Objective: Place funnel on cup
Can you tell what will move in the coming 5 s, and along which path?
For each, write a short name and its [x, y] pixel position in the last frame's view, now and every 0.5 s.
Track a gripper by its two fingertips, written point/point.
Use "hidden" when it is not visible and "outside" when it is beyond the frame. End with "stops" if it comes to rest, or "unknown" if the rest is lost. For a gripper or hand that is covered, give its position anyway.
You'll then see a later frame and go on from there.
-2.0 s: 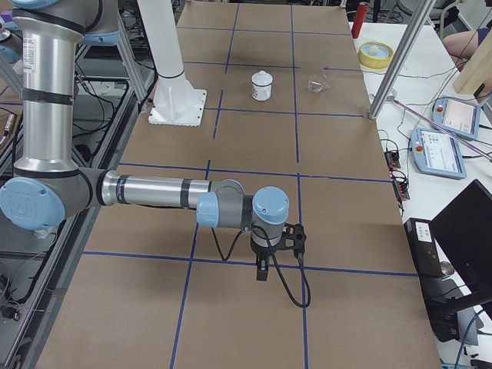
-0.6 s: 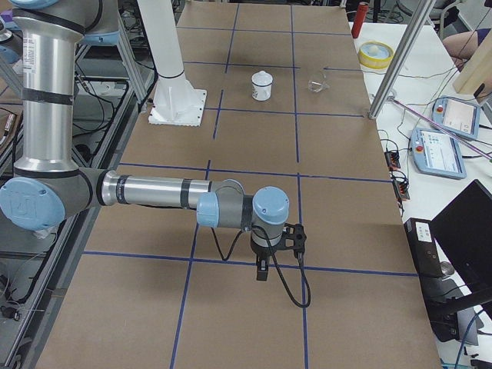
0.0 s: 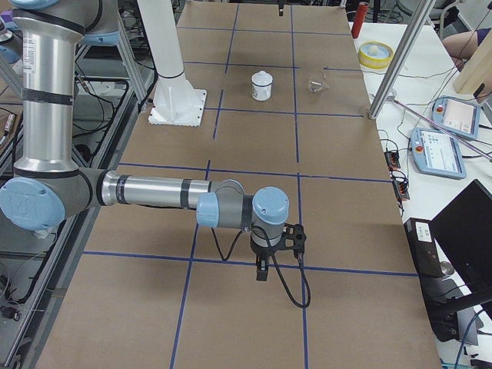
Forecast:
white lid with knob: [262, 77] [262, 77] [262, 77] [262, 77] [262, 77] [262, 77] [262, 77] [264, 74] [268, 65] [273, 56] [273, 53]
robot's left gripper: [279, 13]/[279, 19] [274, 39]/[277, 45] [261, 63]/[265, 71] [257, 68]/[261, 76] [257, 72]/[259, 79] [258, 73]/[260, 79] [259, 73]/[261, 79] [259, 74]/[260, 78] [261, 70]/[262, 73] [272, 51]/[274, 54] [270, 49]/[272, 52]

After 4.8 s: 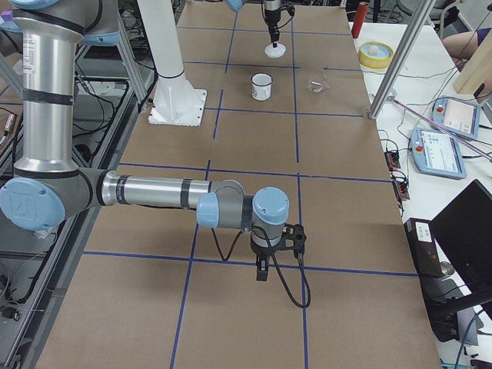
white lid with knob: [275, 50] [269, 57] [264, 65] [258, 72] stops
robot's left gripper: [272, 47]/[273, 50] [268, 58]/[270, 60] [260, 67]/[261, 70] [256, 68]/[258, 73] [264, 57]/[269, 64] [280, 56]/[288, 61] [296, 63]/[309, 62] [314, 69]/[329, 62] [317, 76]/[332, 67] [316, 79]/[330, 70] [321, 76]/[331, 70]

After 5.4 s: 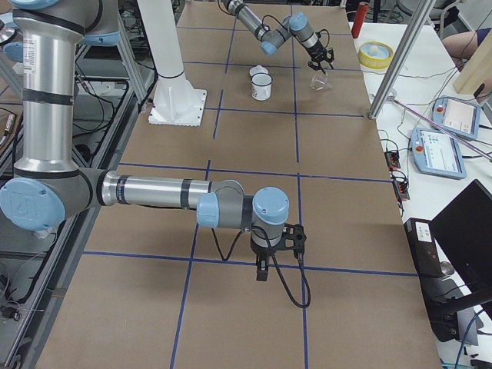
clear glass funnel: [320, 81] [321, 81] [320, 78] [313, 71] [305, 63] [287, 60] [264, 59] [259, 66] [257, 71] [255, 77] [257, 77]
robot's left gripper: [323, 75]/[330, 71] [322, 76]/[330, 72] [325, 75]/[327, 74] [328, 70]/[328, 70] [316, 60]/[317, 59] [291, 56]/[291, 56] [271, 60]/[272, 60] [268, 69]/[268, 69] [263, 77]/[263, 77] [261, 82]/[261, 82] [263, 82]/[263, 82]

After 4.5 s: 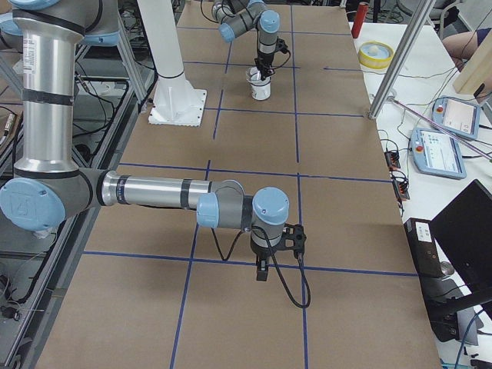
robot's left gripper: [261, 82]/[261, 82] [263, 82]/[263, 82] [264, 82]/[264, 83] [264, 82]/[265, 83] [264, 73]/[271, 84] [274, 54]/[281, 64] [292, 29]/[295, 37] outside/[301, 6] outside outside outside

